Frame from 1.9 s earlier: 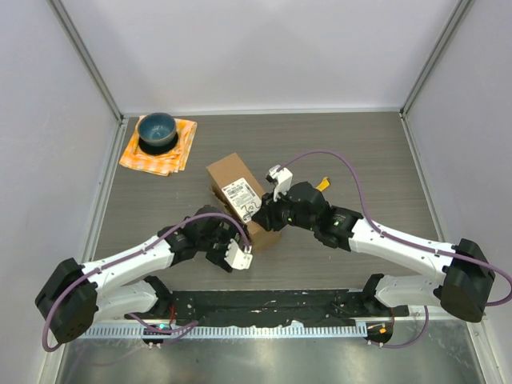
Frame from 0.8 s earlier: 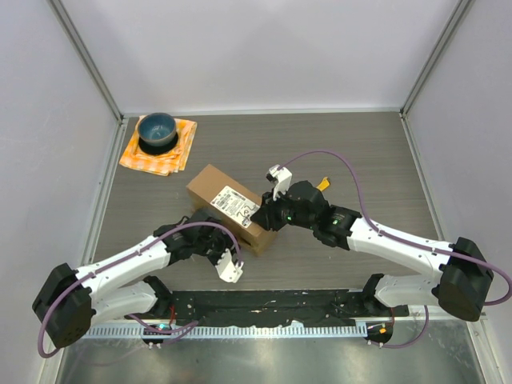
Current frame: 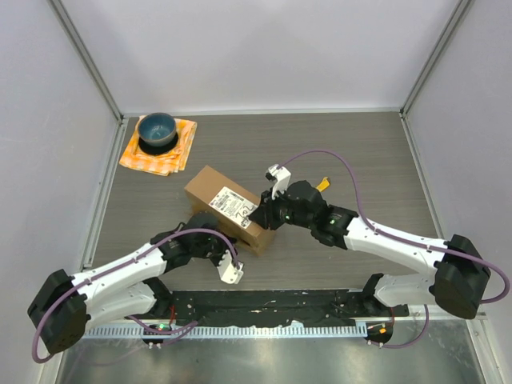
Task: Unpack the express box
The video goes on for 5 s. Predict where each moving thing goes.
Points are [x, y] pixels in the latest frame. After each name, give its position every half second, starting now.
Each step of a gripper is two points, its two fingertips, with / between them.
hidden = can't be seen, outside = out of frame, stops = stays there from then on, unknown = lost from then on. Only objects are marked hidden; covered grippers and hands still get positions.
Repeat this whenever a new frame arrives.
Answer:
brown cardboard box: [230, 210] [226, 212] [224, 215] [224, 218] [225, 222] [227, 223] [228, 224] [233, 224] [224, 227] [218, 224] [219, 216]
robot's left gripper: [236, 244]/[236, 244] [233, 247]/[233, 247] [231, 250]/[231, 250] [230, 251]/[230, 251] [231, 253]/[231, 253] [229, 254]/[229, 254] [229, 255]/[229, 255] [230, 248]/[230, 248] [227, 251]/[227, 251] [224, 250]/[224, 250] [229, 239]/[229, 239]
robot's right gripper: [251, 216]/[253, 215] [256, 202]/[257, 201] [286, 201]/[299, 199] [303, 205]/[316, 206] [274, 244]/[291, 227] [267, 256]/[282, 234] [261, 256]/[276, 231] [247, 250]/[262, 222] [244, 242]/[257, 218] [241, 235]/[255, 214] [252, 221]/[269, 206]

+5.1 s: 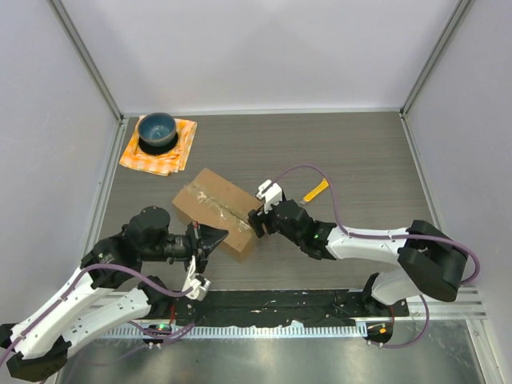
brown cardboard box: [219, 214] [230, 217] [233, 222] [235, 226] [236, 226] [239, 224] [244, 222] [250, 219] [266, 197] [271, 190] [271, 193]
yellow utility knife: [315, 190] [315, 190] [315, 190] [315, 190] [315, 190] [315, 190] [315, 190] [315, 190] [322, 182] stops
robot's left gripper: [228, 234]/[228, 234] [212, 180]/[223, 208] [211, 186]/[222, 214] [206, 197]/[215, 223] [203, 202]/[213, 225] [195, 208]/[209, 227] [199, 213]/[211, 231] [203, 218]/[213, 236] [201, 230]/[210, 247] [203, 199]/[216, 215] [203, 198]/[217, 214]
robot's right gripper: [252, 219]/[269, 205] [258, 233]/[273, 217] [259, 241]/[273, 225] [262, 235]/[278, 213] [245, 229]/[258, 206] [242, 232]/[254, 208] [231, 226]/[240, 202] [249, 203]/[260, 185] [266, 197]/[274, 185] [267, 182]/[276, 164] [266, 189]/[272, 168]

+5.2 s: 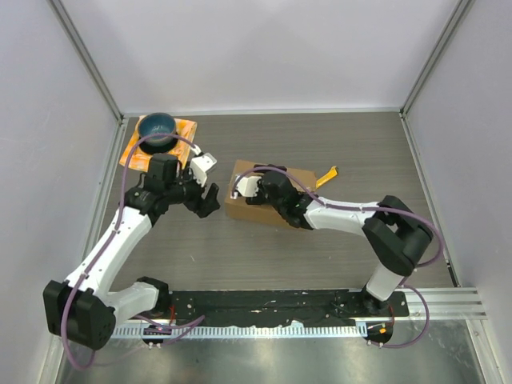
brown cardboard box: [270, 194] [264, 202] [250, 221] [251, 221] [256, 218] [256, 224] [257, 229] [258, 234] [258, 234] [259, 235] [261, 237]
yellow utility knife: [324, 179] [318, 184] [304, 197] [306, 202] [309, 204] [306, 207] [304, 210] [302, 212] [302, 212] hidden hidden
robot's left gripper: [205, 190]/[220, 205] [207, 193]/[222, 207] [201, 197]/[217, 208] [193, 191]/[210, 203] [197, 188]/[213, 201] [199, 189]/[216, 201] [199, 193]/[217, 201] [204, 194]/[220, 201] [212, 209]/[225, 218] [211, 212]/[224, 222] [215, 209]/[225, 220]
robot's right gripper: [264, 186]/[269, 166] [261, 168]/[261, 168] [239, 201]/[239, 200] [239, 200]/[240, 200] [255, 189]/[255, 189] [265, 192]/[265, 191] [258, 196]/[259, 196] [260, 203]/[261, 202] [260, 204]/[260, 203] [258, 211]/[258, 210] [260, 203]/[260, 202]

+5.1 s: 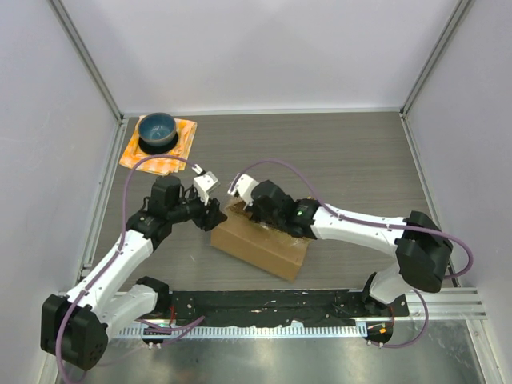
brown cardboard box: [261, 238] [263, 228] [264, 218] [260, 223] [255, 229] [254, 235] [253, 243] stops
robot's left gripper: [216, 206]/[225, 217] [217, 204]/[224, 215] [198, 230]/[205, 242] [175, 180]/[201, 195] [185, 187]/[209, 203] [193, 193]/[215, 209] [199, 209]/[219, 225] [206, 213]/[220, 230] [212, 220]/[215, 226] stops
robot's right gripper: [261, 201]/[261, 200] [264, 200]/[264, 199] [275, 190]/[276, 190] [263, 204]/[263, 203] [265, 201]/[265, 200] [260, 212]/[260, 212] [258, 215]/[258, 214] [254, 217]/[255, 217] [245, 219]/[249, 212] [234, 215]/[240, 206] [230, 209]/[230, 209]

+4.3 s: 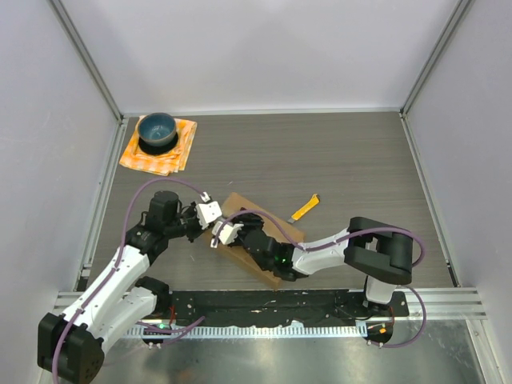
brown cardboard box: [255, 240] [255, 239] [255, 239] [259, 231] [260, 230] [255, 239] [254, 244] [256, 243] [257, 240] [257, 238] [251, 226]
robot's left gripper: [212, 222]/[214, 226] [212, 223]/[213, 226] [213, 222]/[214, 225] [215, 223]/[216, 226] [212, 227]/[213, 230] [210, 236]/[211, 243] [213, 232]/[213, 240] [214, 236]/[214, 244] [218, 237]/[216, 244] [219, 235]/[216, 245] [225, 248]/[220, 259]
robot's right gripper: [236, 217]/[241, 208] [229, 211]/[232, 206] [233, 208]/[233, 208] [240, 197]/[241, 196] [233, 206]/[234, 206] [227, 217]/[228, 217] [228, 220]/[228, 220] [228, 216]/[228, 216] [227, 214]/[227, 214] [225, 212]/[225, 211] [233, 183]/[233, 183]

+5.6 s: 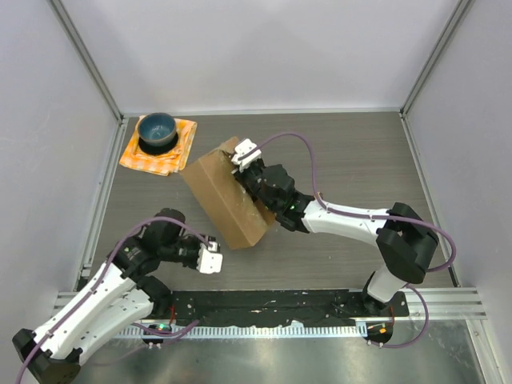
brown cardboard box: [231, 193] [241, 238] [242, 238] [242, 234] stops
yellow utility knife: [308, 206] [308, 206] [308, 206] hidden [308, 206] [308, 206] [308, 206] [308, 206] [311, 212] [290, 208] [251, 198]
robot's left gripper: [220, 247]/[218, 260] [222, 211]/[226, 224] [221, 219]/[225, 231] [217, 220]/[222, 233] [210, 200]/[223, 228] [201, 189]/[217, 218] [190, 194]/[208, 223] [184, 199]/[202, 228] [182, 203]/[200, 232] [193, 197]/[212, 228] [222, 200]/[233, 223]
robot's right gripper: [233, 155]/[233, 154] [229, 192]/[229, 192] [223, 204]/[228, 199] [243, 181]/[264, 169] [298, 191]/[319, 191] [300, 192]/[316, 192] [301, 192]/[319, 193] [304, 198]/[320, 199] [311, 201]/[314, 201] [283, 160]/[285, 160] [241, 181]/[242, 179]

